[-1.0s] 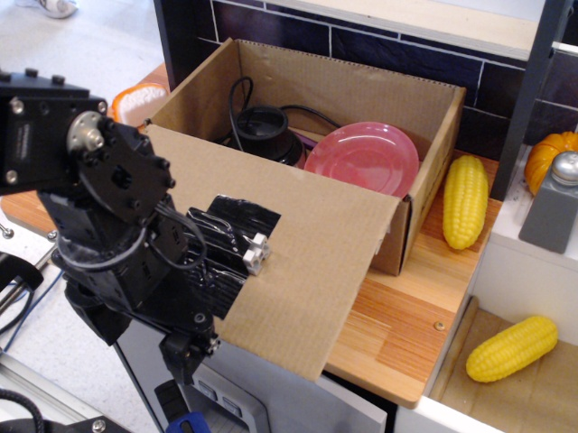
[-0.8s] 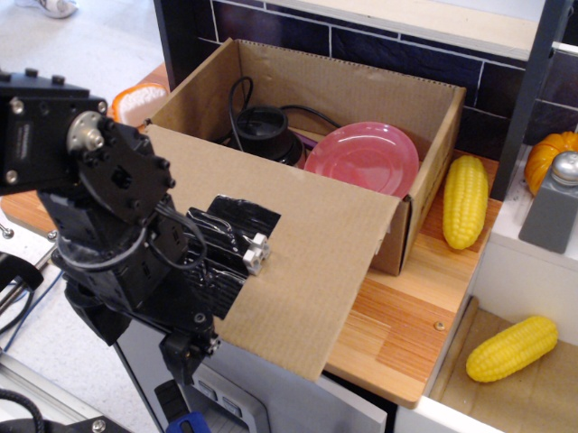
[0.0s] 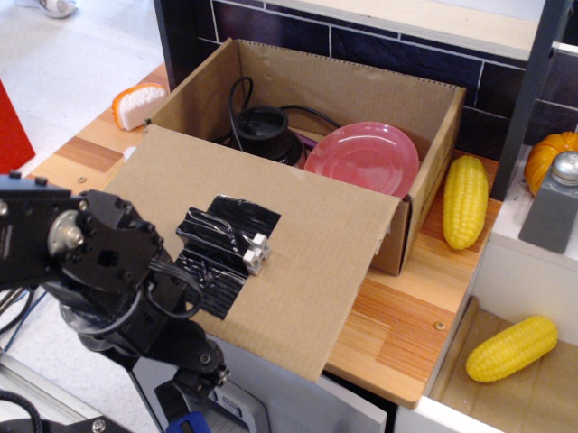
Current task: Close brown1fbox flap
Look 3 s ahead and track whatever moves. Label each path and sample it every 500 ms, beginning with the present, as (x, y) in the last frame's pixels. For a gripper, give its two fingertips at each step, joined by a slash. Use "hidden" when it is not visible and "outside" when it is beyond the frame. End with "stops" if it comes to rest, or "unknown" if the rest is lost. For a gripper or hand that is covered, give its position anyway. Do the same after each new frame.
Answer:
brown cardboard box flap: (233, 236) (232, 227) (231, 193) (247, 117) (290, 61) (302, 78) (313, 96)
black robot gripper: (129, 369)/(198, 405) (131, 336)/(200, 371) (117, 278)/(187, 317) (147, 142)/(222, 191) (217, 41)/(282, 87) (251, 58)/(314, 97) (285, 75)/(346, 107)

